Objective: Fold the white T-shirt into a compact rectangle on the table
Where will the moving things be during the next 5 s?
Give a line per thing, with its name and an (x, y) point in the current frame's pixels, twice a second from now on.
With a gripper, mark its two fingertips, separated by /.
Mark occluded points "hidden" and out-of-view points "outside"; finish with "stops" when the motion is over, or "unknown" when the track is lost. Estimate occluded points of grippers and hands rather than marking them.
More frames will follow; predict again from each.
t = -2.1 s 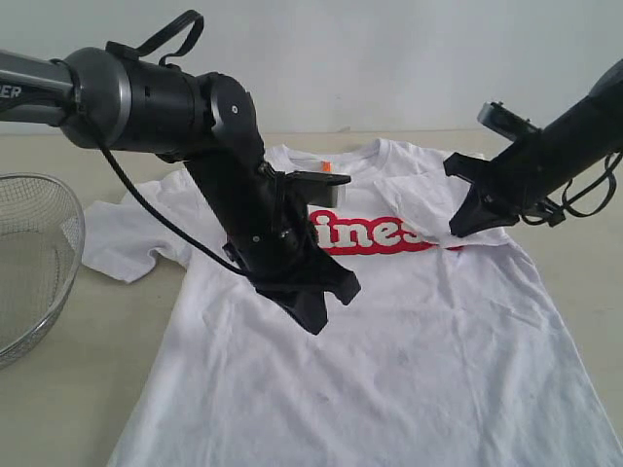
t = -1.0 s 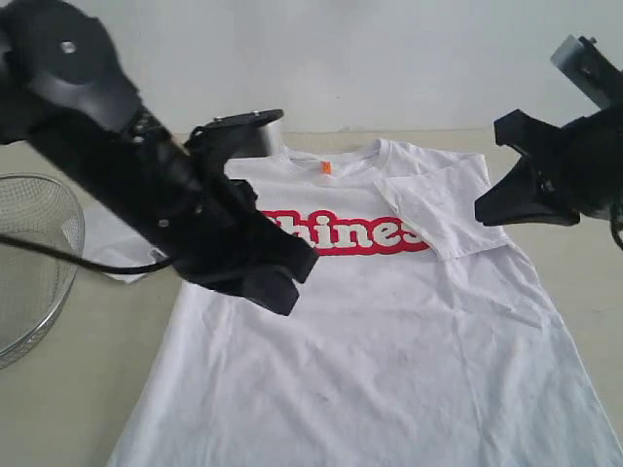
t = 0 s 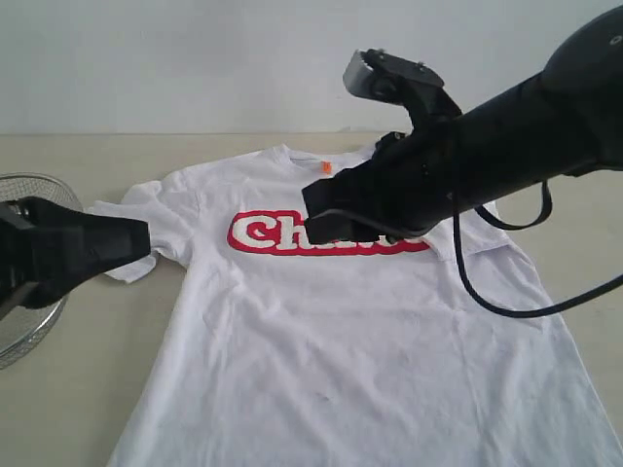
robot's left gripper: (148, 242)/(152, 242) (127, 231)/(173, 221) (158, 240)/(197, 199) (147, 279)/(175, 233) (130, 276)/(159, 231) (131, 264)/(152, 234) (141, 243)/(144, 240) (142, 271)/(177, 221) (154, 267)/(189, 216) (162, 250)/(178, 229) (179, 215)/(182, 213)
robot's right gripper: (306, 233)/(333, 230) (308, 247)/(335, 243) (309, 248)/(336, 244) (309, 248)/(336, 244) (309, 246)/(337, 241) (310, 245)/(337, 241) (310, 245)/(337, 241) (309, 244)/(337, 240) (309, 243)/(337, 239) (309, 243)/(336, 239) (311, 238)/(338, 234)

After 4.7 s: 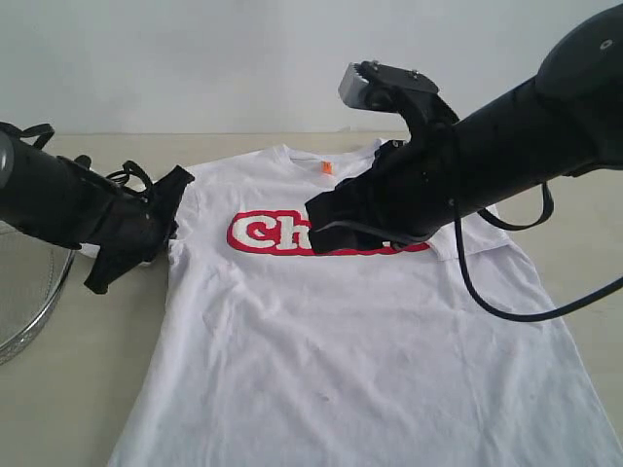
wire mesh basket: (31, 259) (31, 259) (31, 259) (31, 259) (31, 259) (31, 259) (31, 259) (31, 259) (27, 255) (21, 251) (21, 250)
robot's left gripper: (166, 241)/(169, 237) (199, 207)/(203, 206) (207, 250)/(227, 250) (196, 247)/(242, 253) (195, 245)/(244, 244) (181, 225)/(232, 217) (159, 253)/(211, 248) (152, 261)/(200, 232) (147, 255)/(191, 223) (135, 252)/(176, 217) (133, 256)/(173, 219)
robot's right gripper: (309, 243)/(336, 239) (311, 237)/(338, 233) (312, 232)/(339, 228) stops

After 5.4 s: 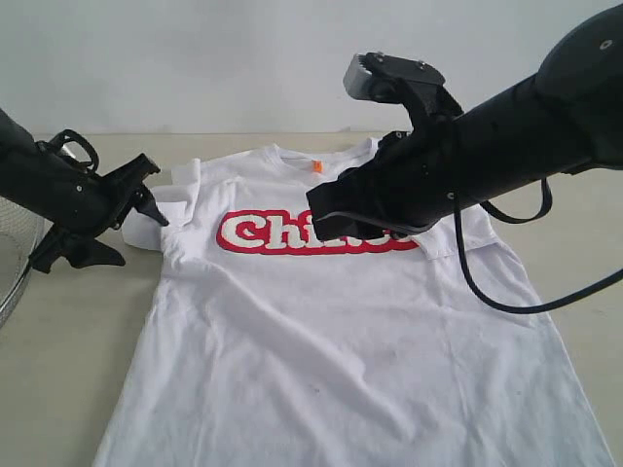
robot's left gripper: (125, 258)/(166, 221) (123, 250)/(162, 212) (125, 255)/(160, 216) (130, 248)/(158, 214) (150, 237)/(153, 234) (157, 181)/(159, 178) (185, 163)/(188, 161) (235, 214)/(239, 213) (233, 232)/(278, 221) (271, 216)/(302, 202) (192, 203)/(225, 187)

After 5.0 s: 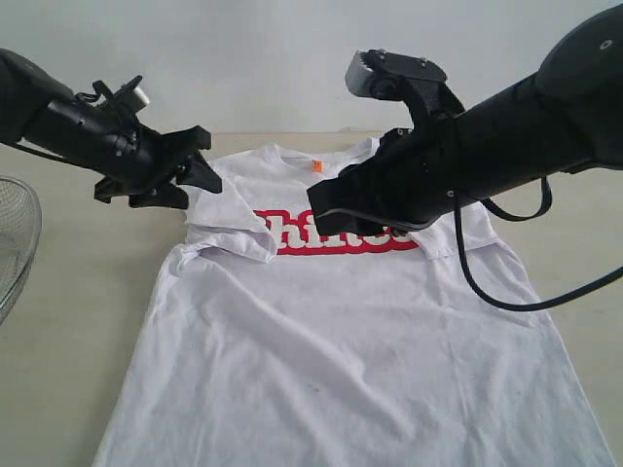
robot's left gripper: (192, 203)/(225, 187) (182, 227)/(215, 211) (193, 224)/(224, 206) (212, 219)/(216, 217) (216, 217)/(219, 215) (198, 225)/(227, 206) (207, 214)/(212, 211) (206, 214)/(211, 211) (196, 220)/(220, 205) (199, 213)/(210, 207) (216, 177)/(219, 175)

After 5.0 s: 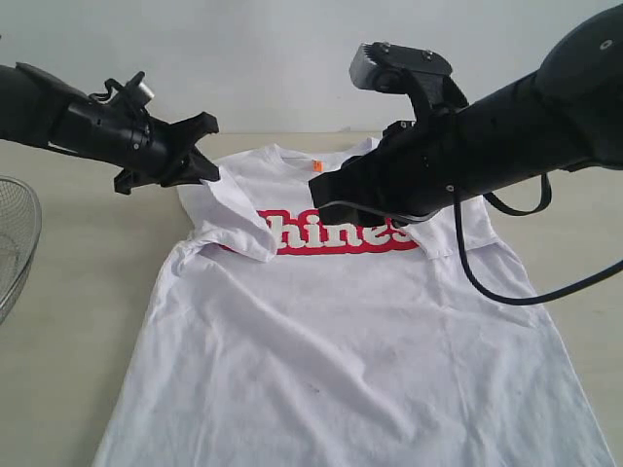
robot's left gripper: (216, 177)/(219, 175) (262, 164)/(264, 162) (265, 180)/(295, 154) (201, 237)/(225, 231) (181, 232)/(213, 235) (183, 239)/(213, 247) (190, 242)/(206, 247) (166, 253)/(169, 254) (162, 254)/(165, 255) (176, 243)/(179, 243) (165, 243)/(200, 246)

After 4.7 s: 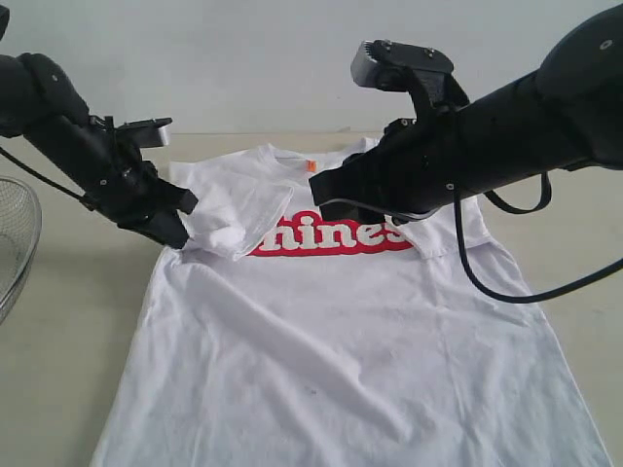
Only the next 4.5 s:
robot's left gripper: (181, 243)/(184, 243) (163, 241)/(195, 242) (204, 272)/(207, 271) (181, 390)/(183, 390) (164, 402)/(167, 402) (87, 462)/(91, 462) outside outside outside outside
robot's right gripper: (319, 209)/(347, 206) (322, 203)/(350, 200) (323, 199)/(351, 196) (328, 184)/(357, 182) (432, 213)/(461, 217) (596, 422)/outside outside outside outside outside

